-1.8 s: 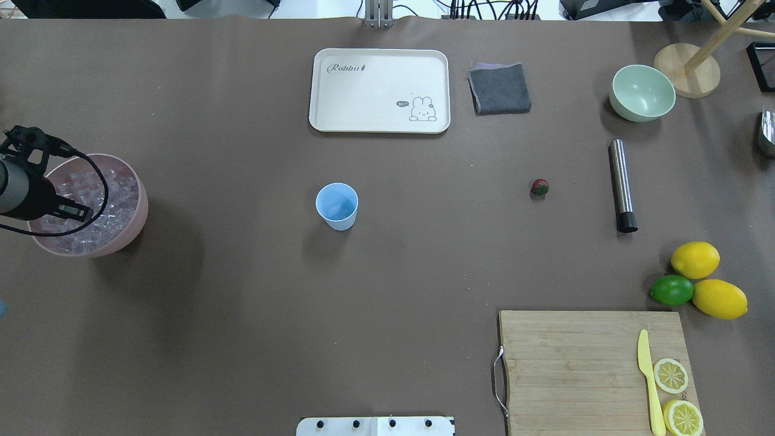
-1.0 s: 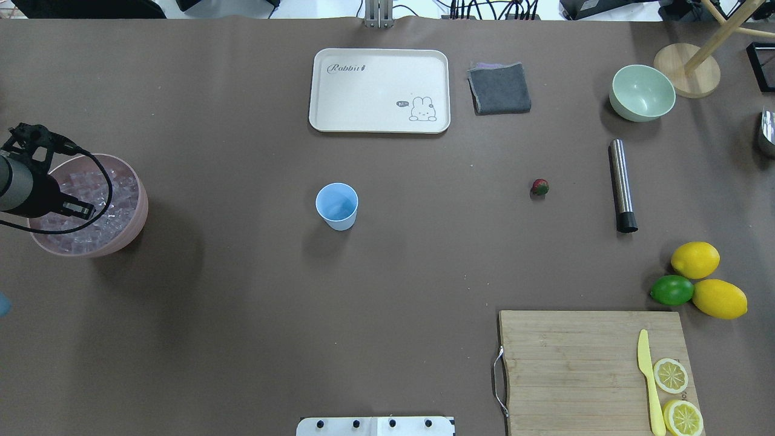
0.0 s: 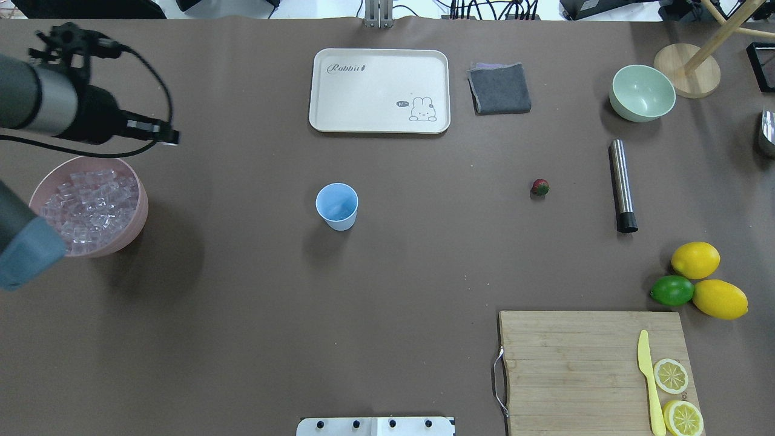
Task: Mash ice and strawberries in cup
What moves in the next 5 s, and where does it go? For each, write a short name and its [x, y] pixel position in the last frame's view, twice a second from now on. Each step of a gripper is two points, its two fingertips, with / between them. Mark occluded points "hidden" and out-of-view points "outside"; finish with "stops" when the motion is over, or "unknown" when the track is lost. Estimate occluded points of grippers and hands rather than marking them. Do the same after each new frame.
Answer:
clear ice cube: [174, 140] [296, 163] [338, 192] [347, 209] [337, 208] stops
robot's left gripper: [159, 136]/[172, 139] [293, 160]/[306, 161] [325, 190]/[337, 192] [334, 204]/[346, 205] [314, 192]/[352, 197] [221, 154]/[270, 164] [91, 153]/[145, 159] [46, 165]/[97, 168] [45, 177]/[89, 179] [66, 191]/[106, 192] [75, 196]/[110, 198]

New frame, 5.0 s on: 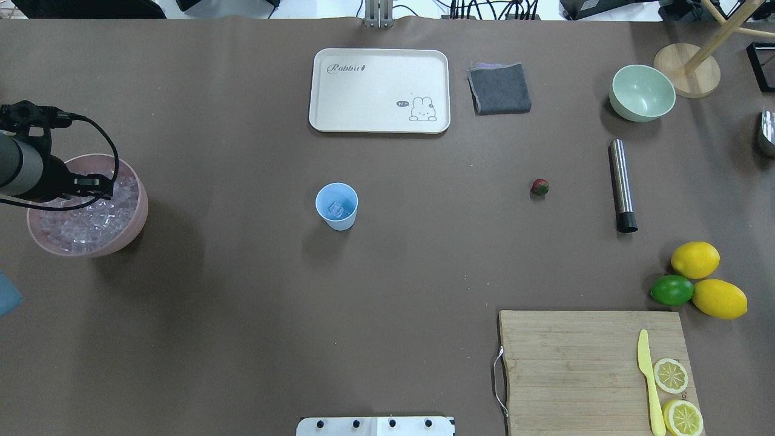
clear ice cube: [108, 214] [108, 214] [108, 214] [108, 215] [109, 216] [109, 218] [107, 216] [127, 177] [163, 115] [293, 154] [346, 200]
robot's left gripper: [75, 197]/[110, 198] [80, 204]/[110, 206] [84, 208]/[111, 210] [85, 214]/[110, 215] [86, 217]/[111, 219] [90, 219]/[110, 221] [93, 216]/[108, 217] [65, 169]/[81, 171] [150, 110]/[165, 109] [286, 153]/[300, 151] [327, 203]/[341, 203]

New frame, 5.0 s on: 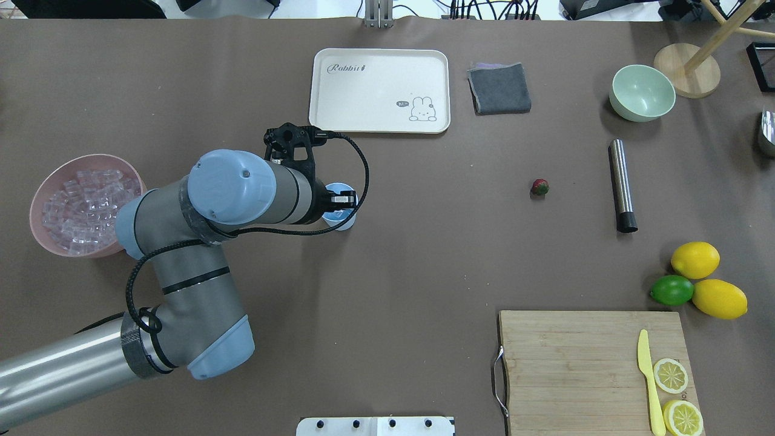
red strawberry: [540, 187] [540, 187] [540, 187] [540, 187] [540, 187] [540, 187] [540, 187] [540, 187] [540, 187] [540, 187] [509, 174]
robot's left gripper: [328, 204]/[342, 203] [325, 208]/[351, 207] [291, 173]/[337, 170] [171, 117]/[219, 117] [11, 87]/[63, 92] outside/[21, 98] outside/[24, 100] stops
robot's right gripper: outside outside outside [763, 125]/outside [629, 108]/[674, 105] [522, 142]/[564, 138] [515, 175]/[555, 169] [520, 184]/[559, 177] [520, 188]/[557, 181] [527, 189]/[542, 186] [502, 171]/[515, 168]

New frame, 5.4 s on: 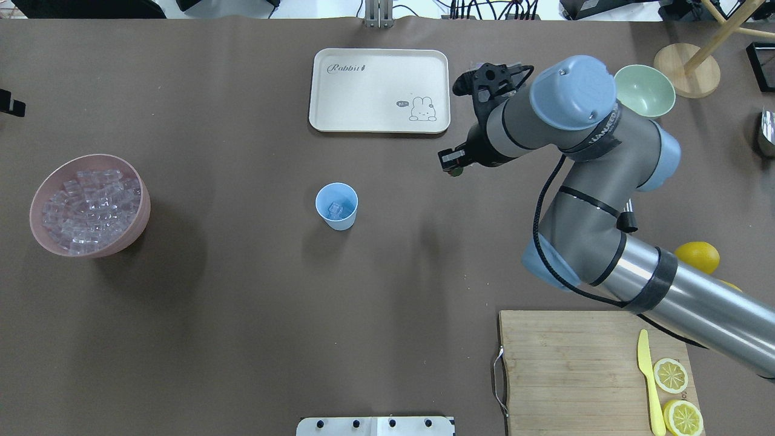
red strawberry: [454, 168] [372, 187] [346, 195] [331, 204] hidden hidden [343, 210] stops
robot's left gripper: outside/[21, 110] outside/[18, 114] outside/[17, 116] outside/[16, 117] outside/[16, 117] outside/[16, 117] outside/[17, 115] outside/[17, 114] outside/[23, 106] outside/[36, 101] outside/[44, 102]
robot's right gripper: [443, 167]/[457, 164] [367, 181]/[381, 176] [343, 187]/[358, 182] [327, 194]/[342, 189] [322, 200]/[338, 195] [312, 206]/[351, 195] [342, 182]/[389, 176] [467, 131]/[516, 136] [577, 122]/[624, 131] [602, 135]/[646, 138] [592, 155]/[633, 157]

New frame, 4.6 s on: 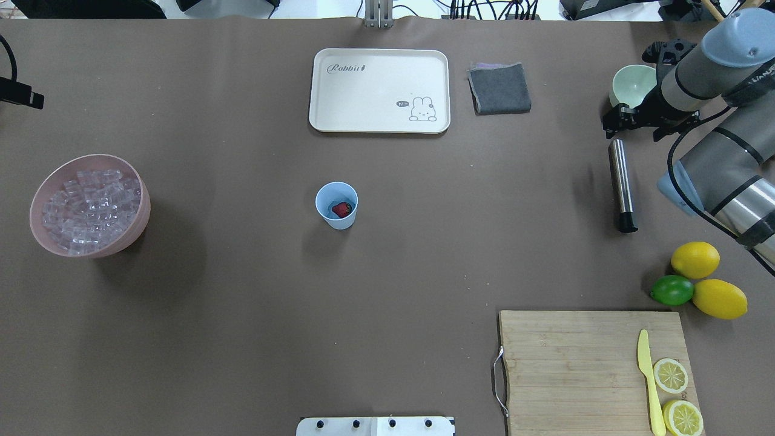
steel muddler with black tip: [622, 185] [622, 185] [622, 185] [621, 185] [599, 153] [553, 97] [526, 88] [424, 70] [362, 84] [344, 105] [331, 124]
robot's left gripper: outside/[39, 101] outside/[44, 103] outside/[44, 102] outside/[45, 102] outside/[44, 103] outside/[28, 99] outside outside outside outside outside
robot's right gripper: [602, 139]/[645, 142] [591, 158]/[631, 159] [592, 163]/[626, 164] [598, 165]/[611, 165] [579, 133]/[592, 133] [535, 79]/[548, 79] [484, 47]/[497, 45] [402, 38]/[417, 34] [344, 46]/[361, 42] [322, 75]/[339, 71] [311, 92]/[328, 88]

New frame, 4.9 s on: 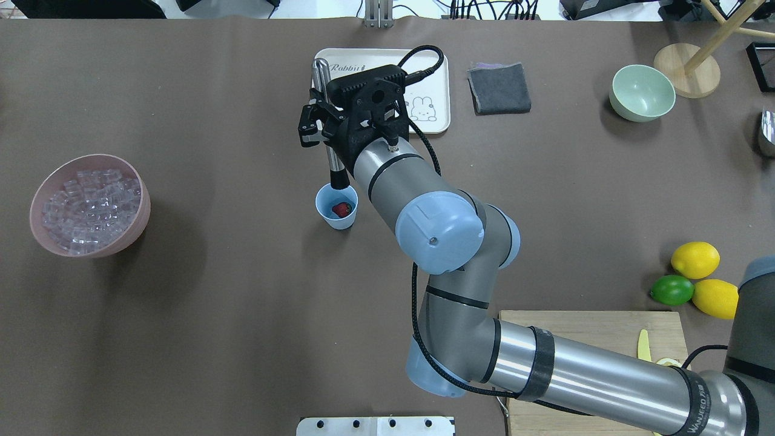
steel muddler with black tip: [331, 124] [333, 127] [334, 138] [335, 148] [336, 155] [337, 161] [332, 160] [324, 144] [331, 127] [335, 149] [334, 163]
robot's right gripper: [311, 91]/[329, 86] [317, 99]/[334, 96] [319, 115]/[335, 111] [315, 111]/[332, 108] [320, 116]/[336, 113] [321, 131]/[336, 128] [312, 129]/[328, 126] [306, 96]/[323, 93] [314, 92]/[331, 89] [319, 120]/[335, 116] [318, 131]/[334, 128]

